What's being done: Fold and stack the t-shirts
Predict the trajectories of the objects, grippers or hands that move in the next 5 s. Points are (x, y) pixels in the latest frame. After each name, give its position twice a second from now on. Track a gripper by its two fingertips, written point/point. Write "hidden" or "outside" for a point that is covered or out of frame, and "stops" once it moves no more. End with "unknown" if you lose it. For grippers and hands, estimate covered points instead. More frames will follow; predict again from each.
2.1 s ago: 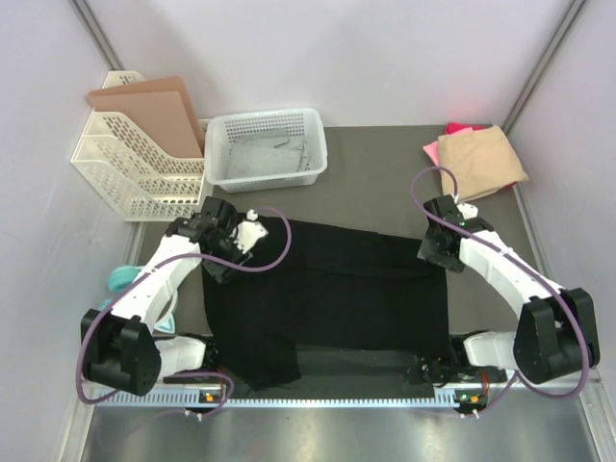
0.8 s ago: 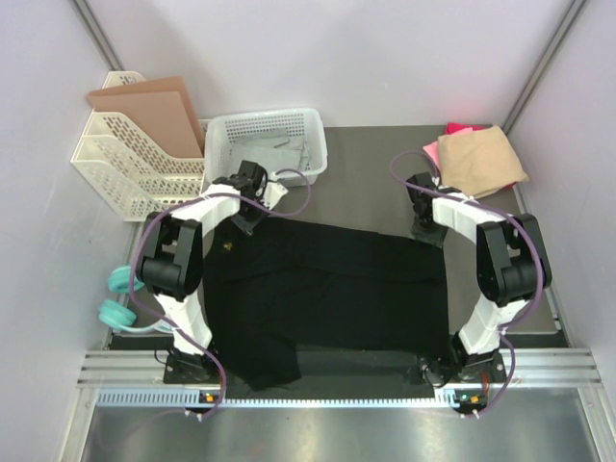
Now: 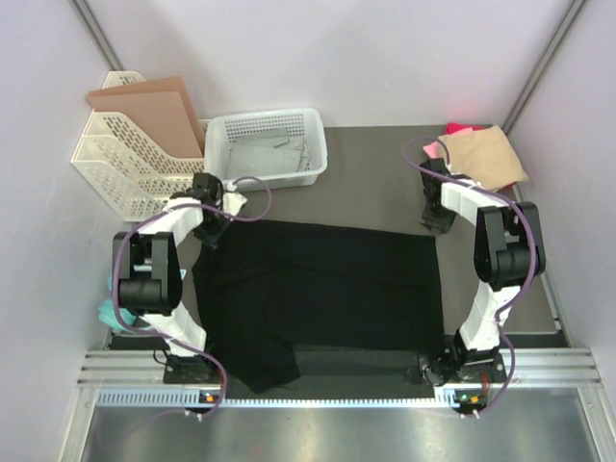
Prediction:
robot's left gripper: (210, 244)/(214, 247) (232, 213)/(237, 218) (227, 243)/(232, 247) (221, 254)/(227, 259) (235, 275)/(240, 281) (237, 269)/(241, 275) (239, 251)/(241, 254) (245, 244)/(245, 244) (247, 256)/(248, 257) (235, 279)/(237, 282) (231, 262)/(234, 266)
robot's right gripper: (432, 228)/(443, 232) (420, 220)/(434, 224) (414, 247)/(428, 250) (421, 222)/(432, 225) (375, 214)/(393, 215) (380, 247)/(397, 248) (377, 254)/(394, 255) (380, 255)/(397, 256) (381, 254)/(397, 255) stops

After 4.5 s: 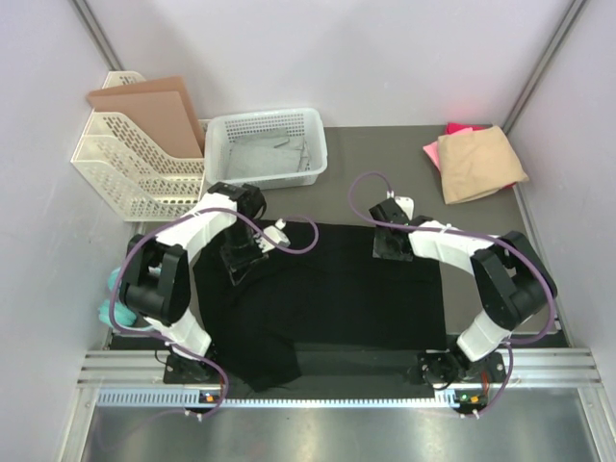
robot's left gripper: (235, 279)/(237, 283) (231, 260)/(233, 264) (233, 256)/(235, 259) (245, 251)/(248, 253) (251, 257)/(254, 260) (257, 268)/(261, 272) (273, 294)/(276, 298) (267, 263)/(269, 267) (276, 271)/(279, 275) (284, 281)/(286, 286) (292, 297)/(294, 301)
robot's right gripper: (383, 253)/(398, 254) (385, 251)/(401, 253) (388, 252)/(404, 254) (388, 252)/(404, 254) (389, 252)/(405, 254) (389, 252)/(405, 254) (390, 252)/(406, 254) (393, 252)/(410, 254) stops

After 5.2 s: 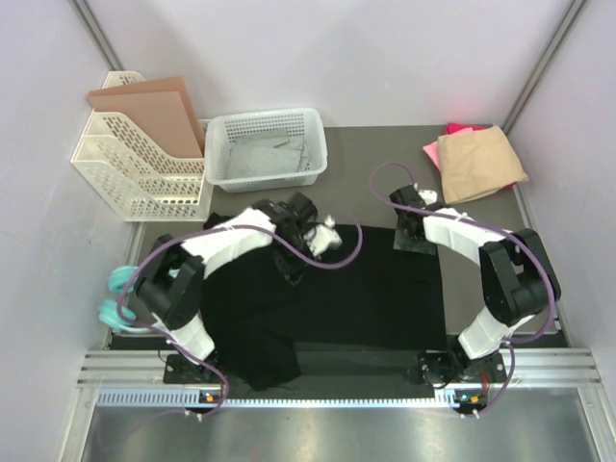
black t-shirt: (314, 291) (312, 291) (313, 290) (317, 289) (321, 285) (322, 284) (313, 277) stops
robot's left gripper: (293, 277)/(295, 281) (245, 249)/(249, 252) (235, 263)/(238, 266) (229, 272)/(233, 275) (228, 275)/(232, 278) (226, 278)/(230, 281) (215, 256)/(219, 259) (210, 251)/(215, 255) (213, 267)/(217, 270) (216, 284)/(220, 288) (215, 285)/(218, 289)
robot's right gripper: (406, 248)/(425, 250) (420, 240)/(438, 244) (429, 236)/(432, 236) (432, 234)/(433, 235) (437, 223)/(439, 224) (430, 210)/(440, 212) (431, 207)/(449, 212) (406, 251)/(426, 254) (405, 246)/(423, 249) (407, 240)/(425, 245) (405, 230)/(421, 233)

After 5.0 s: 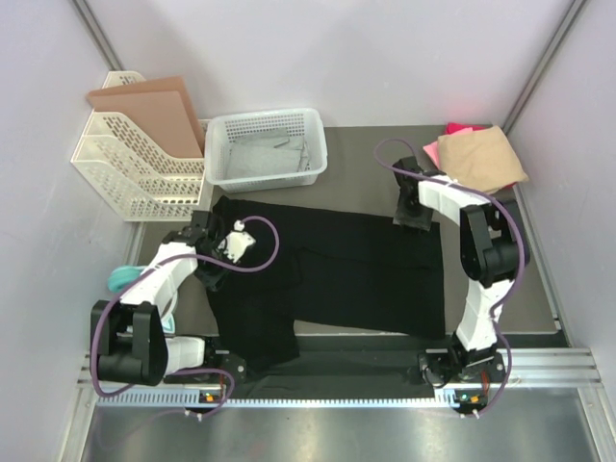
robot's left gripper: (216, 284)/(219, 288) (217, 271)/(222, 276) (214, 303)/(220, 316) (245, 311)/(246, 332) (267, 326)/(264, 348) (294, 332)/(292, 351) (276, 267)/(281, 276) (244, 290)/(247, 300) (292, 307)/(292, 318) (286, 351)/(281, 362) (280, 364)/(275, 373)
robot's right gripper: (405, 229)/(419, 232) (401, 211)/(417, 214) (415, 237)/(438, 243) (412, 283)/(437, 290) (414, 286)/(441, 294) (414, 286)/(444, 294) (414, 283)/(445, 292) (413, 298)/(443, 307) (390, 310)/(420, 316) (388, 304)/(419, 312) (392, 301)/(424, 309)

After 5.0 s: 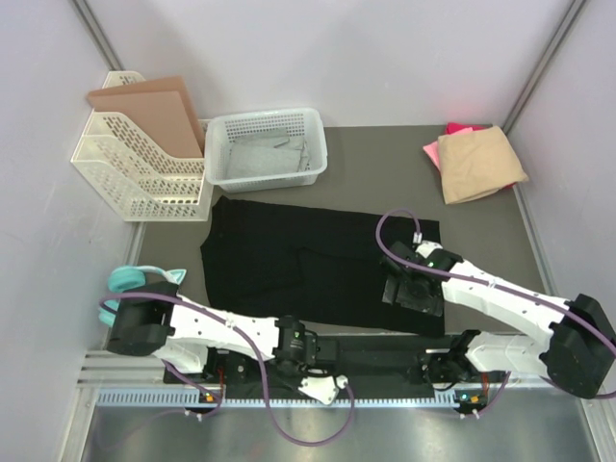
robot's left gripper: (280, 365)/(276, 373) (277, 363)/(277, 363) (282, 312)/(282, 312) (277, 308)/(276, 313) (286, 345)/(280, 360) (280, 362)/(278, 366) (279, 353)/(279, 353) (287, 316)/(286, 318) (280, 345)/(276, 357) (279, 353)/(278, 356) (279, 351)/(279, 351)
robot's right gripper: (393, 301)/(424, 309) (398, 300)/(429, 309) (396, 301)/(427, 309) (395, 315)/(426, 320) (391, 309)/(424, 315) (391, 309)/(424, 314) (393, 309)/(426, 315) stops

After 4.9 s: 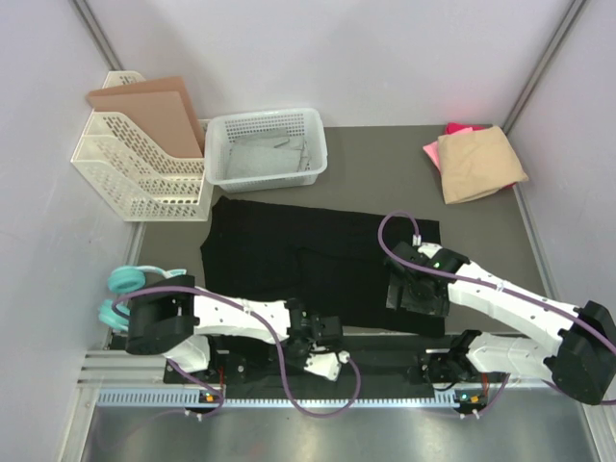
black t-shirt: (312, 273) (317, 268) (321, 258) (322, 255) (322, 255) (322, 255) (319, 253) (316, 255) stops
robot's left gripper: (279, 352)/(279, 352) (282, 296)/(282, 296) (255, 250)/(255, 250) (247, 235)/(247, 235) (245, 240)/(245, 240) (242, 240)/(242, 240) (239, 242)/(239, 242) (241, 249)/(241, 249) (249, 280)/(249, 280) (252, 259)/(252, 259) (263, 236)/(263, 236)
robot's right gripper: (396, 306)/(430, 312) (396, 307)/(430, 313) (396, 316)/(429, 320) (392, 322)/(424, 322) (378, 318)/(407, 313) (379, 316)/(407, 317) (397, 317)/(398, 317) (400, 304)/(401, 304) (415, 310)/(416, 310) (414, 326)/(415, 326) (420, 302)/(421, 302)

